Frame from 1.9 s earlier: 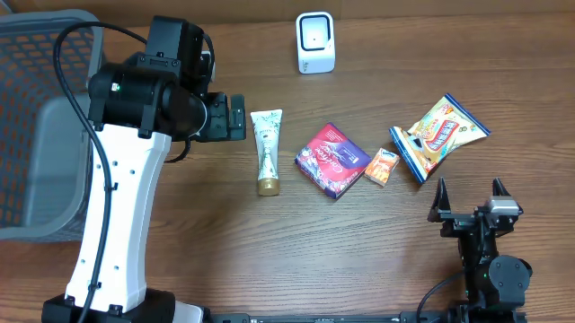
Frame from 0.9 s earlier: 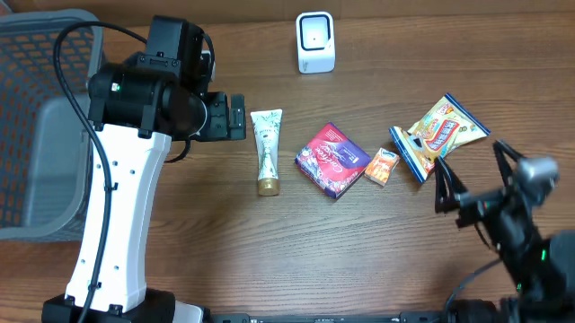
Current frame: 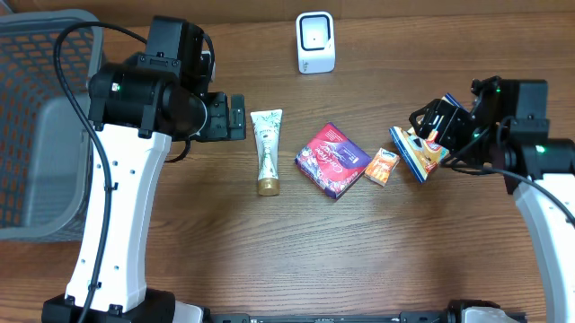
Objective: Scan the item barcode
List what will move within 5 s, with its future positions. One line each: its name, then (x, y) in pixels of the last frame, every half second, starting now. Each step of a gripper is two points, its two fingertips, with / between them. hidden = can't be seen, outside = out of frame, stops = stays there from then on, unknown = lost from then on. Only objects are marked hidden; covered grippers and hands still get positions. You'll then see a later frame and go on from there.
yellow and blue snack bag: (438, 136) (438, 136) (438, 136) (438, 136) (435, 137) (433, 139) (426, 145) (403, 149) (400, 138) (400, 140) (405, 140)
small orange tissue pack: (382, 167) (382, 167) (382, 167) (382, 167) (382, 167) (381, 167) (377, 170) (362, 180) (357, 186) stops
robot's right gripper: (410, 119)/(445, 139) (426, 137)/(455, 170) (433, 131)/(457, 166) (430, 145)/(455, 179) (438, 105)/(468, 137) (434, 128)/(465, 158) (429, 156)/(438, 164) (408, 164)/(408, 164) (414, 144)/(414, 144) (400, 133)/(424, 148) (404, 143)/(420, 154)

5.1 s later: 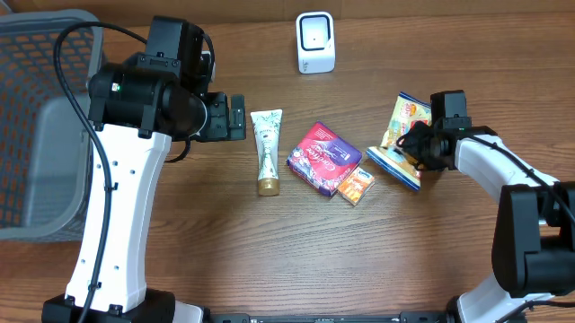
yellow and blue snack bag: (406, 140) (389, 118) (373, 95) (358, 74) (344, 53) (330, 41) (420, 60) (552, 98) (571, 144) stops
robot's right gripper: (409, 146)/(416, 150) (380, 92)/(381, 93) (370, 96)/(370, 97) (362, 91)/(362, 91) (344, 63)/(344, 64) (329, 43)/(329, 44) (375, 37)/(376, 38) outside outside (571, 30)/outside (342, 102)/(381, 109)

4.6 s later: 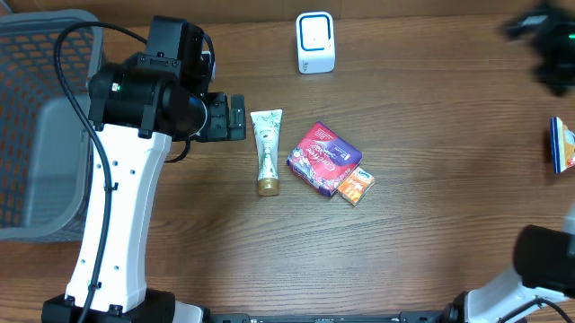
yellow and blue snack bag: (571, 144) (571, 144) (571, 144) (571, 144) (571, 144) (571, 144) (571, 144) (571, 144) (570, 146) (569, 153) (569, 161)
pink and purple liner pack: (324, 159) (324, 159) (324, 159) (324, 160) (323, 149) (318, 98) (313, 47) (425, 43) (563, 88) (571, 125) (567, 127)
robot's right gripper: (487, 34)/(521, 69) (324, 121)/(361, 122) (305, 143)/(339, 138) (317, 148)/(352, 136) (329, 160)/(336, 156) (324, 74)/(327, 75) (321, 41)/(322, 43) (396, 43)/(397, 45) outside outside (387, 124)/(416, 145)

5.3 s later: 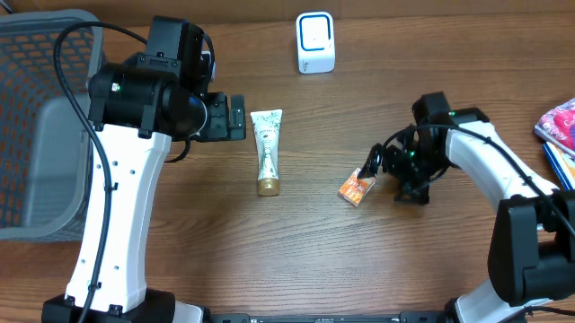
small orange tissue pack: (357, 187) (357, 187) (347, 184) (340, 183) (335, 180) (335, 180) (335, 180) (337, 180) (334, 158) (340, 116) (348, 85)
robot's right gripper: (360, 181)/(394, 201) (365, 188)/(383, 200) (350, 185)/(363, 194) (351, 189)/(351, 189) (351, 167)/(351, 167) (391, 166)/(402, 176) (331, 188)/(362, 189) (334, 179)/(348, 179) (338, 158)/(339, 158) (338, 124)/(338, 124) (348, 103)/(349, 103)

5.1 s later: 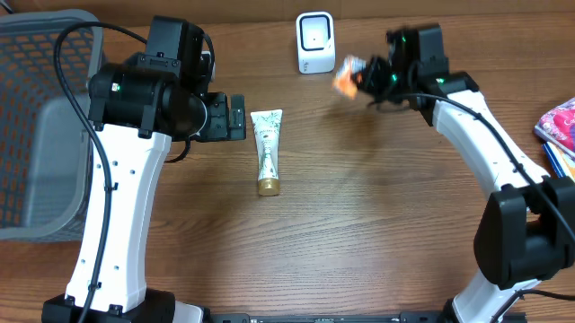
small orange tissue pack: (350, 76) (329, 17) (319, 24) (312, 23) (322, 12) hidden (514, 98) stops
white tube with gold cap: (267, 151) (267, 151) (267, 151) (267, 151) (267, 151) (267, 151) (267, 151) (267, 151) (267, 151) (267, 151) (280, 144)
robot's right gripper: (356, 67)/(356, 67) (336, 22)/(336, 22) (336, 24)/(336, 23) (318, 32)/(318, 32) (321, 22)/(321, 22) (480, 24)/(480, 24) (569, 89)/outside (540, 79)/(555, 100) (340, 83)/(368, 95) (255, 134)/(284, 137) (261, 157)/(285, 158)

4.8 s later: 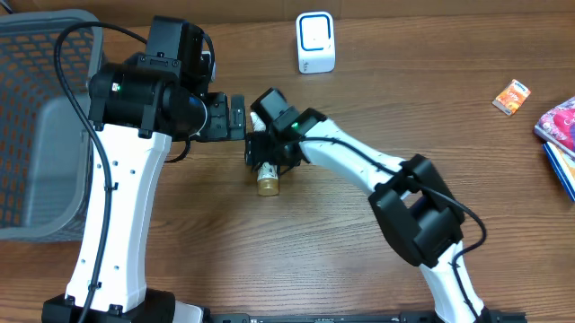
white tube with gold cap: (267, 151) (301, 134) (328, 133) (325, 83) (322, 32) (327, 35) (464, 51) (559, 81) (539, 107) (534, 112) (534, 112)
robot's right gripper: (249, 158)/(277, 159) (300, 143)/(305, 144) (321, 135)/(340, 135) (333, 135)/(338, 134) (317, 30)/(322, 30) (312, 37)/(316, 37) (466, 14)/(471, 16) (570, 80)/(573, 83) (536, 107)/(554, 121) (551, 95)/(573, 117) (494, 175)/(541, 212)

